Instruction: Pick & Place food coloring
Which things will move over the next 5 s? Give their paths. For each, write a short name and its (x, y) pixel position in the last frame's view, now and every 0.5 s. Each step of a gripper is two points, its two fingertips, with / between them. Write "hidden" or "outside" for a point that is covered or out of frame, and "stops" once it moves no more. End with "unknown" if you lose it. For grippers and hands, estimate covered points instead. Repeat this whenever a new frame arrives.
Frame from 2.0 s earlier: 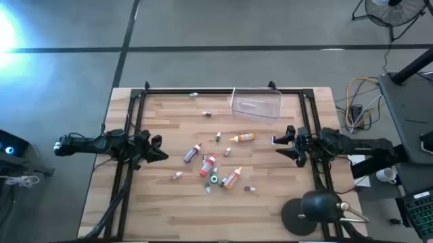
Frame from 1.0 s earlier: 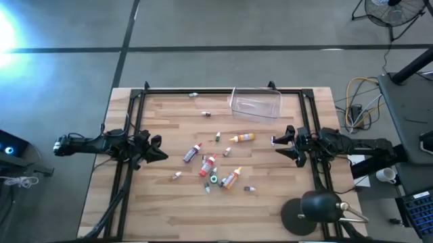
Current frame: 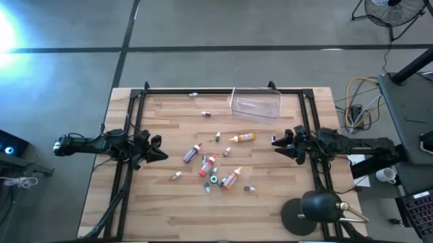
large orange food coloring bottle: (232, 178) (232, 178) (232, 178) (232, 178) (232, 178) (232, 178) (231, 176) (244, 165) (275, 165) (288, 176) (294, 182)
robot's right gripper: (275, 149)/(272, 143) (260, 137)/(262, 136) (256, 162)/(254, 153) (245, 172)/(240, 164) (239, 175)/(233, 167) (240, 178)/(234, 170) (236, 175)/(234, 171) (258, 166)/(257, 162) (278, 171)/(281, 167) (291, 181)/(295, 178) (294, 183)/(299, 179)

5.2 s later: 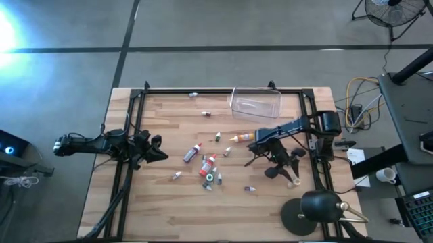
robot's right gripper: (292, 182)/(297, 177) (285, 178)/(290, 171) (296, 184)/(300, 176) (295, 182)/(296, 173) (297, 186)/(297, 177) (298, 188)/(298, 175) (298, 187)/(298, 176) (297, 186)/(298, 178) (297, 185)/(298, 179) (292, 166)/(295, 162) (279, 118)/(284, 116)

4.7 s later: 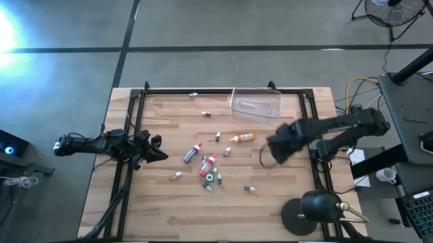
robot's right gripper: (288, 148)/(292, 145) (275, 110)/(279, 107) (274, 109)/(278, 106) (272, 116)/(276, 113) (274, 119)/(278, 116) (274, 117)/(280, 112) (255, 122)/(258, 115) (236, 140)/(237, 132) (235, 145)/(235, 137) (237, 147)/(235, 139) (239, 144)/(238, 138)

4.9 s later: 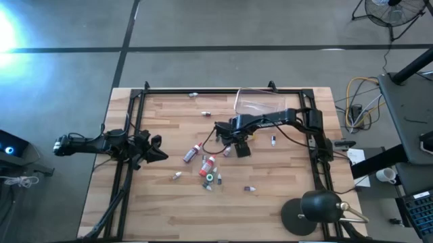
robot's right gripper: (239, 144)/(237, 137) (236, 146)/(235, 138) (235, 146)/(234, 138) (234, 147)/(234, 143) (210, 122)/(213, 118) (215, 128)/(218, 125) (215, 129)/(219, 126) (217, 131)/(221, 128) (219, 133)/(223, 130) (222, 127)/(225, 124) (230, 131)/(232, 127)

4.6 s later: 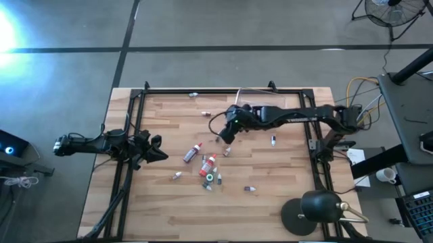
robot's right gripper: (226, 125)/(228, 123) (229, 133)/(232, 127) (228, 144)/(228, 133) (225, 143)/(225, 133) (224, 143)/(225, 134) (225, 142)/(225, 135) (226, 131)/(227, 127) (260, 101)/(263, 99) (271, 105)/(275, 104) (274, 109)/(278, 108) (271, 106)/(279, 104)

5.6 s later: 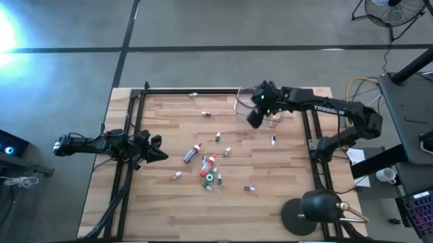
robot's left gripper: (168, 158)/(168, 158) (168, 158)/(168, 158) (168, 158)/(168, 158) (168, 158)/(168, 158) (168, 158)/(168, 158) (168, 158)/(168, 158) (168, 158)/(168, 158) (168, 158)/(168, 158) (167, 156)/(167, 156) (169, 143)/(169, 143) (168, 138)/(168, 138)
robot's right gripper: (249, 117)/(255, 111) (267, 149)/(276, 148) (269, 144)/(278, 144) (268, 142)/(276, 142) (271, 143)/(274, 143) (259, 136)/(260, 136) (258, 106)/(263, 105) (239, 103)/(246, 98) (238, 104)/(245, 99) (237, 105)/(244, 101) (234, 113)/(240, 108)

